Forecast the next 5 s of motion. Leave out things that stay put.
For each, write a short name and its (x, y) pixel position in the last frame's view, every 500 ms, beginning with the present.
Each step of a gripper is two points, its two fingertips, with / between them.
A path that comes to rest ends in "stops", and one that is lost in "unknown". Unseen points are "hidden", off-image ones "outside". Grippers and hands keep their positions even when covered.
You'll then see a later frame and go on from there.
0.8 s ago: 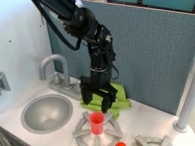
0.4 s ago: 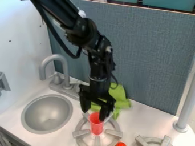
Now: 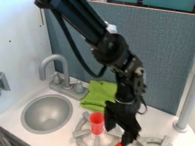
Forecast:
gray plush bunny: hidden hidden hidden hidden hidden hidden (99, 144) (70, 135) (61, 134) (60, 135) (62, 136)
black robot gripper: (108, 131)/(124, 145) outside outside outside outside outside (90, 141)/(97, 145) (63, 134)/(68, 138) (55, 133)/(61, 137) (53, 135)/(62, 139) (48, 133)/(63, 138)

